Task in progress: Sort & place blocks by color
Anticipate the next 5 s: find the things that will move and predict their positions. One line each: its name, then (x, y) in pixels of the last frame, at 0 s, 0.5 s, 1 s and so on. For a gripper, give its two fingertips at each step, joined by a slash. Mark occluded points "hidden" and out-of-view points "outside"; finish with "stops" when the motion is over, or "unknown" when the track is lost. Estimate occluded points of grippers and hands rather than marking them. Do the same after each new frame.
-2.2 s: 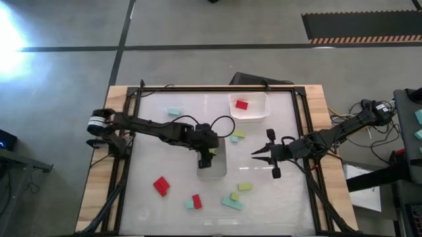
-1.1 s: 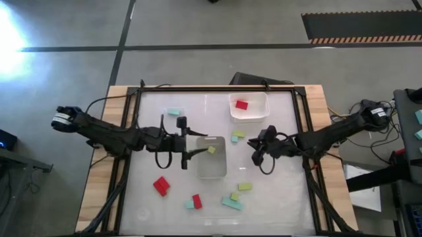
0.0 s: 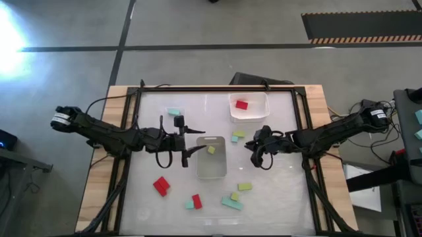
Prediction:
robot's left gripper: (205, 133)/(207, 144) (205, 133)/(207, 144) (205, 133)/(206, 144) (205, 133)/(206, 144) (205, 133)/(206, 144) (205, 133)/(206, 144) (204, 132)/(205, 144) (196, 132)/(198, 143) (187, 129)/(188, 140) stops
robot's right gripper: (244, 146)/(245, 145) (243, 155)/(243, 153) (245, 172)/(245, 169) (246, 186)/(245, 176) (245, 193)/(244, 183) (245, 190)/(244, 185) (247, 188)/(246, 183) (247, 177)/(247, 172) (239, 164)/(239, 159) (224, 157)/(225, 152) (214, 156)/(214, 151)

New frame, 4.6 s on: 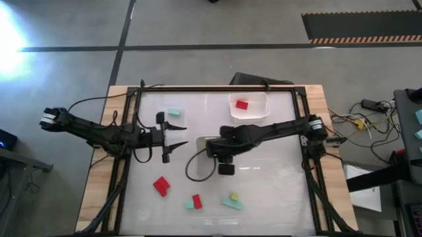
robot's left gripper: (187, 129)/(188, 140) (187, 129)/(188, 141) (187, 129)/(188, 141) (187, 129)/(188, 140) (187, 129)/(188, 140) (190, 131)/(192, 142) (201, 138)/(202, 149) (187, 161)/(188, 170) (168, 183)/(168, 183) (165, 182)/(165, 182) (167, 178)/(167, 178)
robot's right gripper: (220, 155)/(221, 150) (215, 157)/(214, 152) (212, 160)/(212, 156) (212, 163)/(212, 158) (214, 165)/(213, 157) (222, 161)/(222, 155) (236, 155)/(236, 151) (242, 154)/(242, 152) stops

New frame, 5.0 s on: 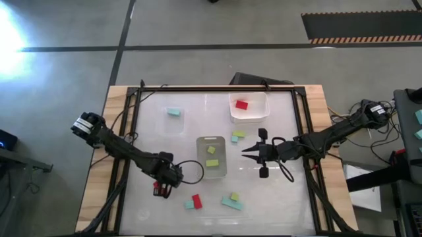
red rectangular block: hidden hidden hidden hidden (202, 159) (212, 163) (216, 164) (219, 162) (222, 160) (224, 159) (229, 152)
robot's left gripper: (167, 178)/(167, 178) (168, 173)/(165, 180) (171, 169)/(167, 178) (175, 168)/(173, 173) (204, 155)/(204, 161) (215, 160)/(215, 166) (217, 159)/(218, 166) (217, 158)/(219, 164) (220, 156)/(221, 162) (224, 156)/(225, 162) (220, 149)/(223, 164)
robot's right gripper: (242, 155)/(242, 152) (242, 155)/(242, 152) (242, 155)/(242, 152) (242, 155)/(242, 152) (236, 159)/(235, 156) (221, 164)/(221, 156) (219, 166)/(219, 155) (221, 164)/(221, 154) (220, 162)/(220, 152) stops

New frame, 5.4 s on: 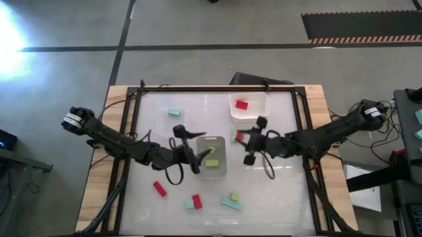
red rectangular block: (239, 136) hidden hidden (255, 109) (255, 109) hidden (255, 109) stops
small teal block: (235, 139) (235, 139) (235, 139) (235, 139) (235, 139) (235, 139) (235, 139) hidden hidden hidden (243, 144)
robot's left gripper: (206, 133)/(211, 148) (193, 117)/(201, 131) stops
robot's right gripper: (235, 137)/(237, 131) (247, 113)/(249, 108) (251, 105)/(253, 101) (252, 107)/(253, 103) (251, 106)/(253, 99) (244, 121)/(246, 115) (238, 143)/(239, 136) (237, 139)/(238, 137) (234, 138)/(234, 138) (236, 140)/(236, 140) (240, 144)/(240, 143)

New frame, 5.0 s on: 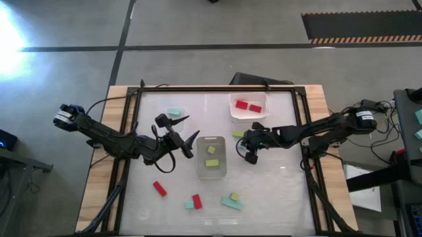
small teal block: (243, 144) (243, 146) (242, 147) (242, 147) (239, 150) (241, 161) (240, 163) (240, 164) (240, 165) (240, 167) (216, 145)
robot's left gripper: (190, 116)/(199, 130) (190, 117)/(199, 130) (190, 117)/(199, 130) (190, 117)/(199, 130) (204, 135)/(207, 152) (222, 152)/(222, 167) (237, 160)/(237, 171) (240, 160)/(239, 170) (240, 164)/(240, 166) (239, 165)/(239, 167) (215, 142)/(215, 143)
robot's right gripper: (240, 144)/(240, 143) (241, 147)/(242, 138) (238, 149)/(240, 140) (238, 148)/(238, 144) (236, 152)/(237, 148) (241, 163)/(240, 160) (240, 165)/(238, 162) (240, 166)/(238, 163) (241, 167)/(239, 164) (243, 169)/(238, 161) (248, 166)/(244, 159)

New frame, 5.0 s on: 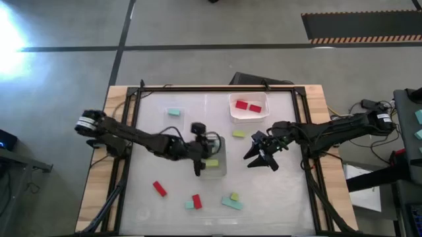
small teal block: (216, 145) hidden hidden hidden hidden hidden hidden (171, 125) stops
robot's left gripper: (215, 142)/(215, 143) (179, 115)/(179, 117) (171, 118)/(172, 120) (170, 117)/(173, 120) (174, 125)/(177, 129) (176, 161)/(177, 165) (165, 180)/(165, 185) (161, 188)/(159, 193) (161, 184)/(158, 194) (163, 183)/(159, 192) (161, 185)/(160, 189)

